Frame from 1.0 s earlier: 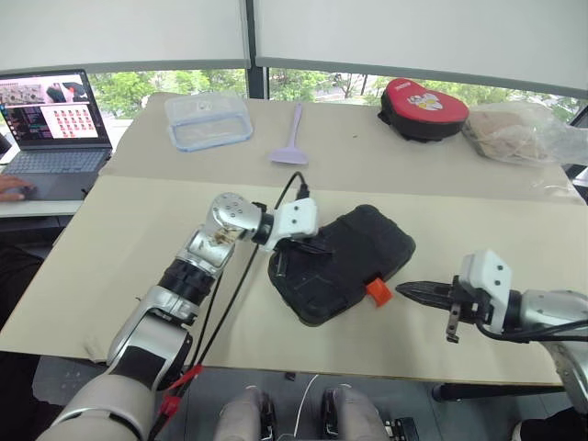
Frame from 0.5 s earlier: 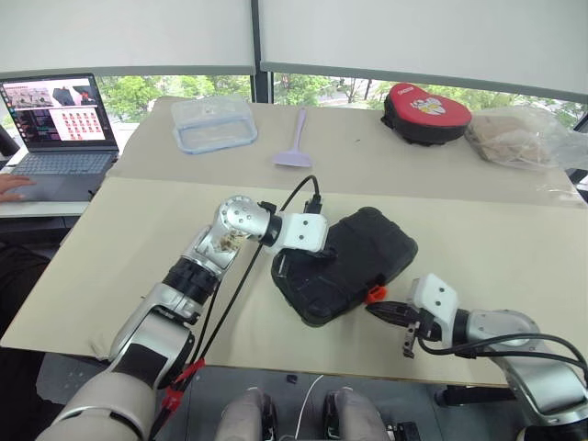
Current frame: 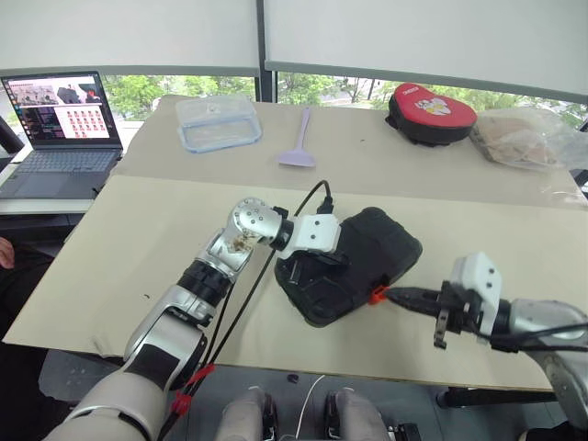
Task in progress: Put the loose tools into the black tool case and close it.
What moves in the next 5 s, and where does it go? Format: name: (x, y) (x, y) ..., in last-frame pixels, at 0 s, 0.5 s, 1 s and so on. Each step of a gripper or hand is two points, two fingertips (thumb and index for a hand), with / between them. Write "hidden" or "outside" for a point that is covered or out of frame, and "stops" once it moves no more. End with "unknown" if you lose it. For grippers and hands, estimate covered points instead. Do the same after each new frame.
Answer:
right gripper: (384, 294)/(385, 291) (384, 307)/(385, 304) (384, 318)/(385, 315) (379, 299)/(380, 296) (381, 294)/(383, 291) (381, 287)/(382, 284) (386, 289)/(387, 287) (394, 303)/(395, 300) (385, 281)/(386, 278) (389, 276)/(390, 273) (397, 292)/(398, 290)
human hand: (11, 250)/(12, 266) outside outside outside outside outside outside outside outside outside (5, 249)/(28, 264)

